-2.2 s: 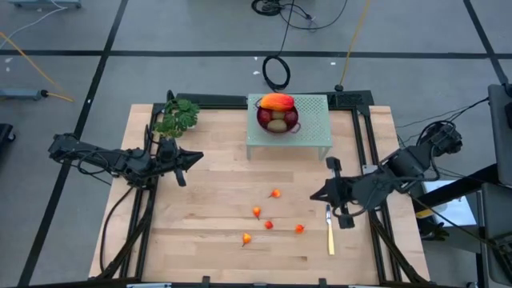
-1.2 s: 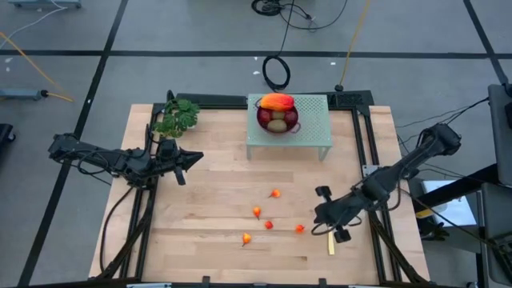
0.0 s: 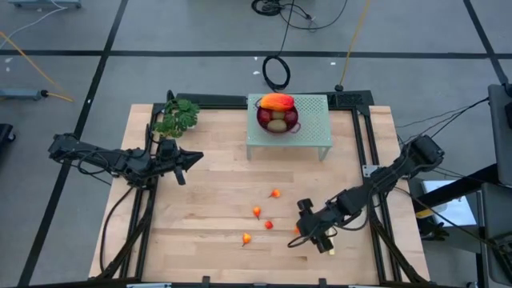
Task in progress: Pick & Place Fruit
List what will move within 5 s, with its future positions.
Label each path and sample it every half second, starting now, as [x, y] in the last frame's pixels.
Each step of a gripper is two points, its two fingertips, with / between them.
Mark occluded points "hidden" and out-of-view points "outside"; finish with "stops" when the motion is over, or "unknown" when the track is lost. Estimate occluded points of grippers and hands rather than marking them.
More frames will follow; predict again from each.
small red-orange fruit: [299, 229] hidden hidden hidden hidden [288, 221] [272, 167] [275, 127] [282, 110] [286, 120] [283, 121]
robot's right gripper: [302, 240]/[297, 228] [299, 238]/[294, 223] [298, 236]/[294, 224] [298, 234]/[295, 225] [299, 232]/[297, 226] [287, 224]/[286, 217] [271, 168]/[272, 162] [274, 127]/[278, 122] [280, 112]/[284, 107] [282, 121]/[286, 116] [282, 123]/[286, 118]

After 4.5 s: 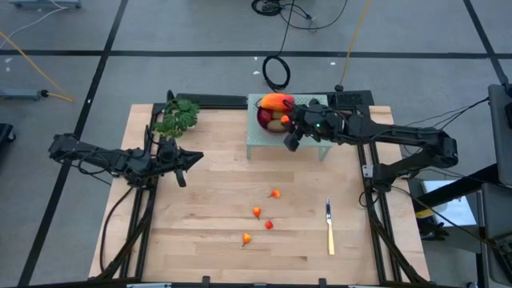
robot's left gripper: [204, 154]/[204, 155] [204, 154]/[204, 155] [204, 154]/[204, 155] [204, 154]/[204, 155] [204, 154]/[204, 155] [204, 154]/[204, 155] [204, 156]/[204, 157] [205, 160]/[205, 161] [208, 152]/[208, 153] [234, 161]/[235, 163] [250, 191]/[250, 192]
robot's right gripper: [282, 121]/[286, 116] [282, 123]/[286, 118] [278, 122]/[282, 116] [278, 120]/[283, 113] [276, 119]/[281, 111] [279, 115]/[282, 111] [281, 137]/[281, 137] [298, 147]/[298, 147] [325, 154]/[325, 154] [344, 155]/[344, 155] [350, 157]/[350, 157]

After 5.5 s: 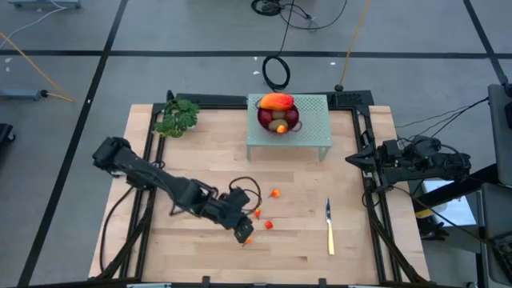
robot's left gripper: [252, 222]/[253, 223] [249, 235]/[250, 235] [249, 235]/[250, 236] [246, 241]/[247, 241] [246, 241]/[247, 241] [242, 235]/[254, 241] [242, 232]/[255, 239] [240, 235]/[251, 242] [240, 235]/[251, 242] [241, 235]/[249, 239] [243, 236]/[248, 239]
robot's right gripper: [350, 157]/[350, 157] [349, 162]/[349, 162] [334, 170]/[334, 170] stops

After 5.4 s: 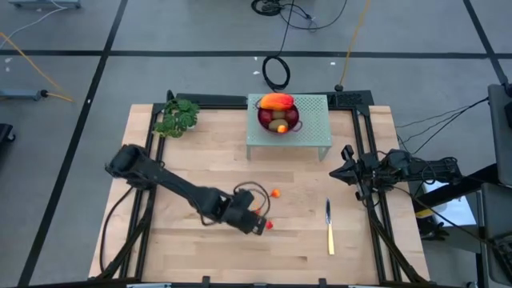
small yellow-orange fruit: hidden [267, 170] [273, 124] [270, 114] [270, 116] [270, 117] [270, 118] hidden hidden [267, 124] [267, 124]
robot's left gripper: [253, 218]/[259, 221] [269, 169]/[273, 172] [273, 123]/[278, 126] [270, 113]/[276, 116] [269, 116]/[274, 118] [270, 118]/[274, 121] [268, 117]/[275, 121] [268, 112]/[277, 117] [279, 138]/[282, 143] [279, 181]/[280, 181] [267, 203]/[267, 203]

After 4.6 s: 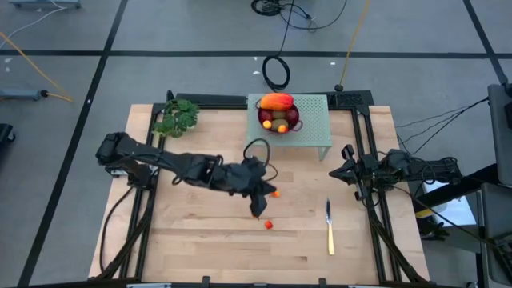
robot's left gripper: [277, 188]/[277, 188] [265, 206]/[265, 206] [261, 214]/[262, 214] [255, 208]/[255, 208] [257, 207]/[258, 207] [254, 205]/[263, 205] [254, 207]/[267, 207] [253, 214]/[266, 214] [254, 207]/[267, 207] stops

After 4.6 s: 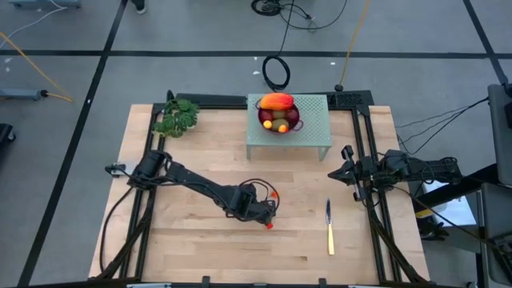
small orange fruit with stem: hidden hidden hidden hidden hidden hidden [277, 154] [278, 127] [276, 116] stops
robot's left gripper: [251, 211]/[264, 210] [251, 209]/[264, 209] [251, 211]/[264, 211] [253, 210]/[260, 210] [258, 207]/[264, 207] [271, 187]/[277, 187] [279, 149]/[284, 151] [281, 123]/[286, 125] [276, 113]/[281, 115] [272, 117]/[278, 118] [271, 114]/[276, 115]

